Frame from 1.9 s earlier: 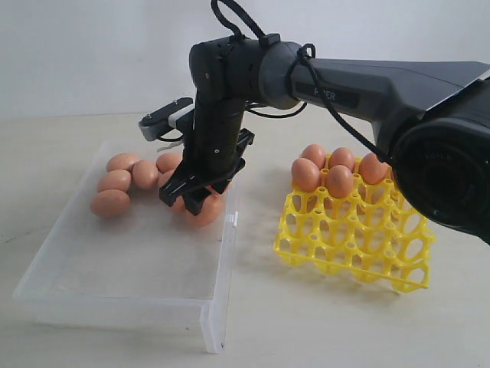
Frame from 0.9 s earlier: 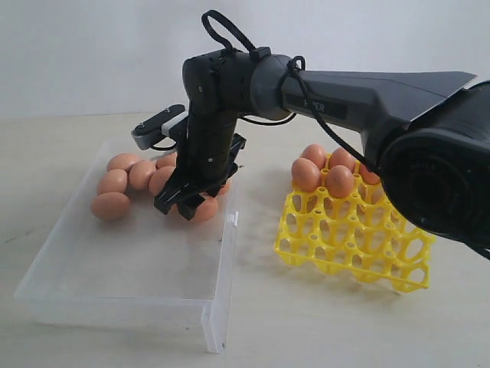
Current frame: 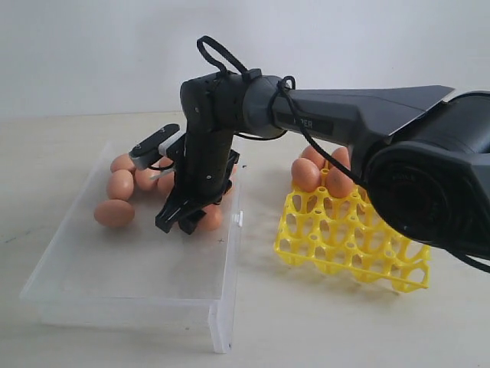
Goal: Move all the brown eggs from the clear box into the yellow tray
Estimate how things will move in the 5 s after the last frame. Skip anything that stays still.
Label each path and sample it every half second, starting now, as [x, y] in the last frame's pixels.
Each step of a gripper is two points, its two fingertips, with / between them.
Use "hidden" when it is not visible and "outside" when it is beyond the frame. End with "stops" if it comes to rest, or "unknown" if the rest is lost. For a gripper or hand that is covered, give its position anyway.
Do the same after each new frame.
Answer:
brown egg: [204, 217] [193, 175] [157, 98] hidden [387, 104] [385, 145] [382, 163] [373, 171] stops
robot's right gripper: [188, 231]/[208, 211] [169, 186]/[191, 166] [122, 99]/[151, 81] [181, 73]/[213, 51] [349, 88]/[387, 81] [355, 142]/[390, 136] [363, 154]/[396, 150] [351, 163]/[382, 158] [351, 164]/[382, 160] stops

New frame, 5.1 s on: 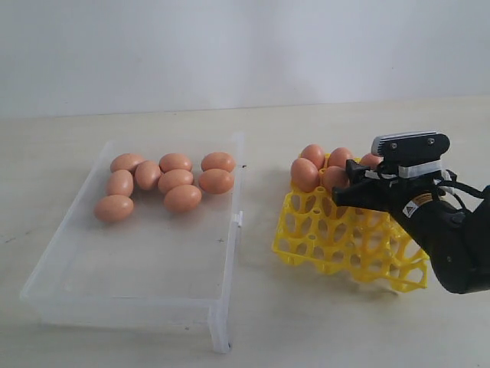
brown egg: [371, 175] [371, 188] stops
robot's right gripper: [348, 166]/[385, 160] [353, 131]/[393, 127] [359, 93]/[399, 95] outside [379, 42]/[379, 42] [301, 51]/[302, 51] [273, 134]/[273, 134] [224, 147]/[227, 145] [186, 155]/[212, 138] [170, 193]/[195, 177] [155, 185]/[187, 167]

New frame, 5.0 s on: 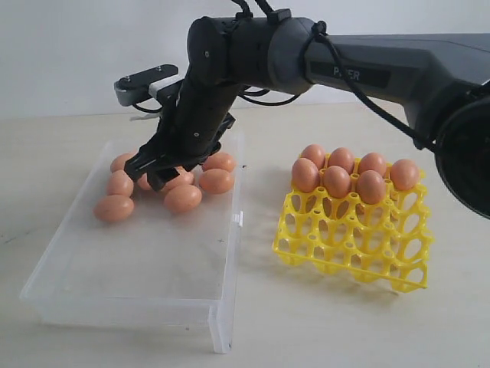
brown egg: [183, 199] [183, 199] [181, 200] [175, 207] [171, 205] hidden [283, 56] [384, 96] [404, 119] [415, 145] [412, 159]
robot's right gripper: [155, 185]/[187, 167] [151, 199]/[181, 180] [168, 208]/[195, 186] [165, 217]/[192, 197] [162, 219]/[186, 202] [142, 143]/[172, 129] [275, 73]/[313, 61] [371, 101]/[411, 94] [383, 128]/[422, 124] [397, 157]/[433, 157] [392, 167]/[427, 166]

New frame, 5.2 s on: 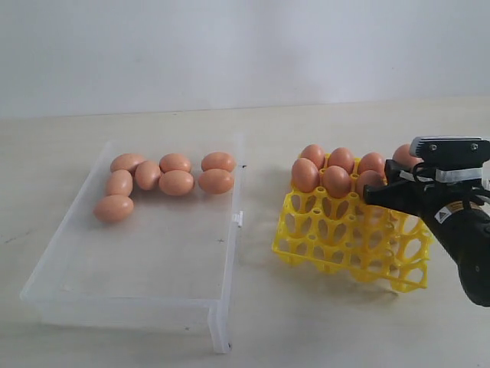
brown egg: [408, 161] [406, 163] [405, 164] [402, 170] hidden [399, 191] stops
robot's right gripper: [389, 166]/[423, 164] [390, 175]/[424, 173] [385, 168]/[418, 167] [384, 173]/[417, 171] [380, 176]/[420, 175] [386, 157]/[429, 158] [436, 67]/[437, 67] outside outside outside outside

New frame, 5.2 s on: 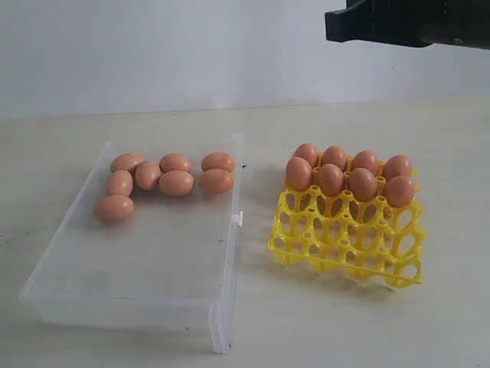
brown egg: [114, 209] [114, 209] [114, 209] [114, 209] [114, 209] [114, 209] [114, 209] [113, 209] [100, 201] [83, 189] hidden
robot's right gripper: outside [329, 24]/[329, 24] [217, 75]/[217, 75] [177, 127]/[177, 127] [124, 173]/[153, 153] [101, 209]/[131, 189] [102, 219]/[130, 200] [102, 221]/[128, 202] [92, 215]/[120, 196] [43, 168]/[76, 152] [32, 117]/[66, 99]

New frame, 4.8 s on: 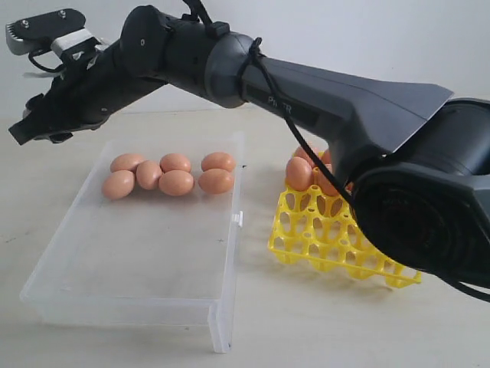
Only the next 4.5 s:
brown egg: hidden hidden hidden [311, 110] [313, 144] [309, 167] [296, 174] [307, 174] [322, 175] [324, 177]
robot's right gripper: [33, 129]/[66, 112] [32, 113]/[66, 96] [86, 79]/[126, 62] [294, 128]/[335, 116] [293, 172]/[326, 162] [296, 172]/[328, 163] [279, 186]/[309, 170] [284, 193]/[313, 177] [308, 186]/[339, 173] [310, 190]/[341, 174]

